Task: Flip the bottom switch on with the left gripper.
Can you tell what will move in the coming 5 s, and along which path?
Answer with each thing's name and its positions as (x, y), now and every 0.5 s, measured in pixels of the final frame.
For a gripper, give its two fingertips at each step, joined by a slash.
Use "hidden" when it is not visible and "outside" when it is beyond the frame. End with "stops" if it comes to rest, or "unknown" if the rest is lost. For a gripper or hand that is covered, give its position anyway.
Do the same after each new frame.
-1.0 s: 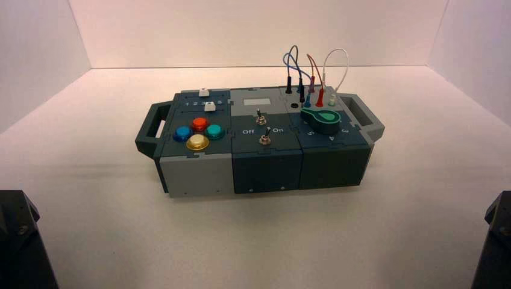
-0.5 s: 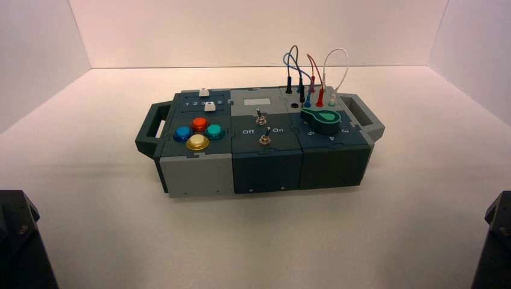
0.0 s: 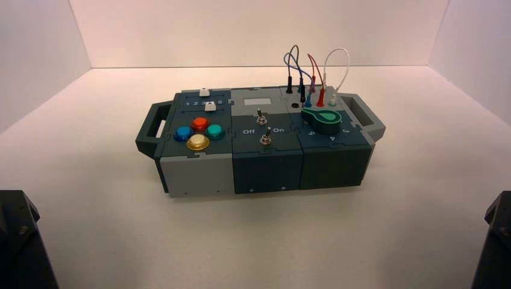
left gripper: outside outside (155, 11)/(159, 9) (177, 44)/(182, 42) (209, 61)/(214, 58) (211, 64)/(216, 62) (213, 69)/(218, 66) (218, 77)/(223, 75) (224, 87)/(228, 85) (231, 99)/(235, 98) (236, 100)/(241, 99)
right gripper: outside outside (429, 38)/(434, 40) (393, 67)/(398, 69) (384, 85)/(389, 87) (372, 101)/(377, 102) (362, 114)/(367, 115) (360, 119)/(364, 120) (358, 124)/(362, 124) stops

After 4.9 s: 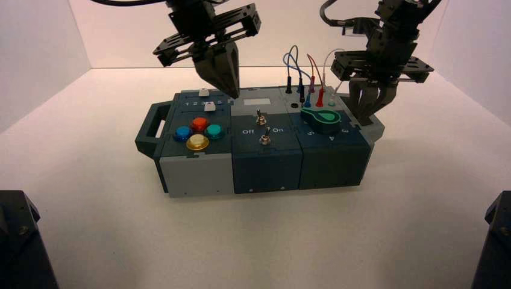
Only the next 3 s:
left gripper: (234, 98)/(238, 97) (247, 109)/(252, 108) (250, 113)/(254, 111) (252, 116)/(256, 115) (257, 117)/(261, 115) (271, 113)/(275, 112) (283, 112)/(287, 110)

